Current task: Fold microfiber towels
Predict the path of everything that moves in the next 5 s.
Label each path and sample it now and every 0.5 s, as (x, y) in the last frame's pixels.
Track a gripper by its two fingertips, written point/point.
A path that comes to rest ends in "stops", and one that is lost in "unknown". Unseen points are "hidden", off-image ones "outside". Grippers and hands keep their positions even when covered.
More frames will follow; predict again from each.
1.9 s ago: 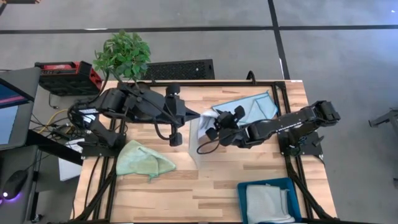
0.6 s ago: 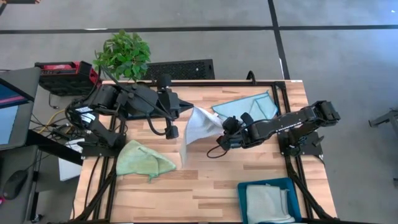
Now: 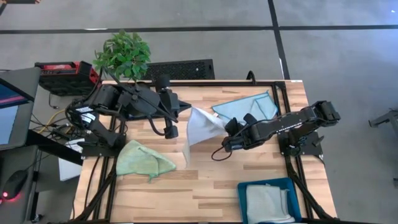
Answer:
white microfiber towel: (201, 129) (200, 132) (209, 117) (215, 106) (215, 116) (213, 132) (213, 142) (214, 147) (215, 150) stops
robot's left gripper: (191, 105)/(191, 105) (175, 109)/(175, 109) (177, 99)/(177, 99) (168, 73)/(168, 73) (175, 113)/(175, 113) (170, 144)/(170, 144) (171, 159)/(171, 159) (171, 163)/(171, 163) stops
robot's right gripper: (232, 128)/(233, 127) (237, 122)/(237, 122) (239, 103)/(239, 103) (240, 80)/(240, 80) (242, 112)/(242, 111) (242, 144)/(242, 144) (243, 163)/(243, 162) (242, 172)/(243, 169) (243, 174)/(245, 165) (224, 141)/(229, 134) (225, 128)/(230, 122)

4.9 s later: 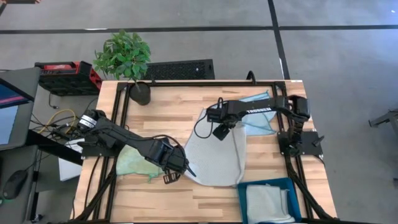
white microfiber towel: (215, 151) (215, 151) (216, 151) (216, 151) (217, 151) (218, 148) (218, 148) (217, 146) (214, 142) stops
robot's left gripper: (171, 163)/(171, 163) (171, 163)/(171, 163) (171, 163)/(171, 163) (171, 163)/(171, 163) (170, 164)/(170, 164) (160, 157)/(160, 157) (161, 158)/(161, 158) (160, 158)/(160, 158) (161, 156)/(161, 156) stops
robot's right gripper: (225, 129)/(230, 123) (230, 131)/(233, 125) (235, 135)/(238, 129) (247, 138)/(248, 132) (257, 132)/(257, 125) (239, 135)/(239, 130) (221, 136)/(220, 131) (216, 126)/(217, 121) (218, 118)/(219, 112) (232, 156)/(228, 151) (227, 184)/(222, 178)

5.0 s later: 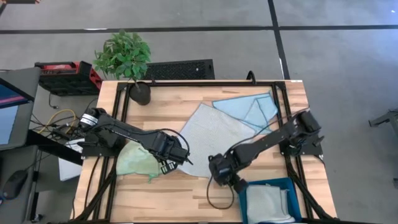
white microfiber towel: (213, 142) (213, 142) (213, 142) (213, 142) (213, 142) (213, 142) (213, 142) (214, 142) (216, 138) (219, 132) (221, 130)
robot's left gripper: (163, 154)/(163, 154) (162, 155)/(162, 155) (163, 155)/(163, 155) (163, 155)/(163, 155) (163, 155)/(163, 155) (163, 155)/(163, 155) (163, 155)/(163, 155) (164, 154)/(164, 154) (171, 140)/(171, 140) (180, 122)/(180, 122) (190, 113)/(190, 113)
robot's right gripper: (227, 184)/(222, 178) (224, 183)/(220, 177) (226, 180)/(222, 175) (226, 178)/(224, 176) (226, 180)/(225, 179) (227, 182)/(223, 174) (227, 183)/(224, 177) (227, 178)/(227, 178) (231, 162)/(231, 161) (245, 140)/(245, 140) (251, 133)/(251, 133)

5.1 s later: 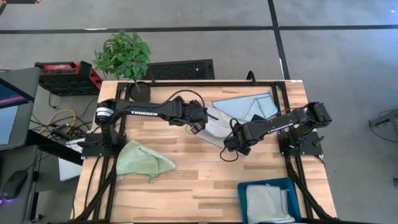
robot's left gripper: (191, 113)/(191, 113) (195, 110)/(197, 112) (193, 105)/(197, 110) (193, 102)/(198, 106) (191, 102)/(196, 108) (187, 105)/(192, 110) stops
robot's right gripper: (251, 133)/(251, 133) (249, 132)/(251, 128) (250, 130)/(256, 122) (245, 141)/(249, 132) (222, 139)/(224, 130) (224, 132)/(225, 123) (232, 119)/(234, 111) (236, 118)/(237, 109) (234, 128)/(236, 119) (239, 132)/(241, 123) (239, 132)/(242, 123)

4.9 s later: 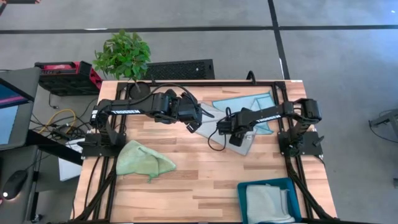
robot's right gripper: (239, 131)/(242, 123) (245, 126)/(248, 117) (241, 134)/(244, 126) (244, 135)/(247, 127) (249, 130)/(252, 121) (256, 123)/(259, 114) (224, 132)/(225, 122) (210, 125)/(210, 116) (211, 124)/(210, 115) stops

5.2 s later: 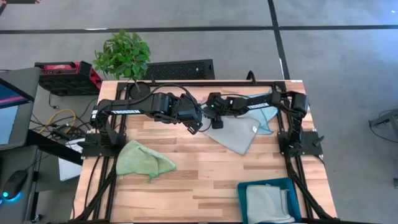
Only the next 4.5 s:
robot's left gripper: (187, 110)/(191, 115) (187, 110)/(191, 115) (186, 113)/(191, 117) (192, 123)/(194, 128) (193, 125)/(192, 130) (190, 119)/(190, 125) (192, 121)/(190, 126) (191, 122)/(190, 127) (190, 125)/(190, 125) (187, 121)/(187, 121)
robot's right gripper: (209, 115)/(208, 107) (213, 104)/(214, 95) (220, 112)/(221, 103) (237, 129)/(237, 120) (242, 124)/(244, 115) stops

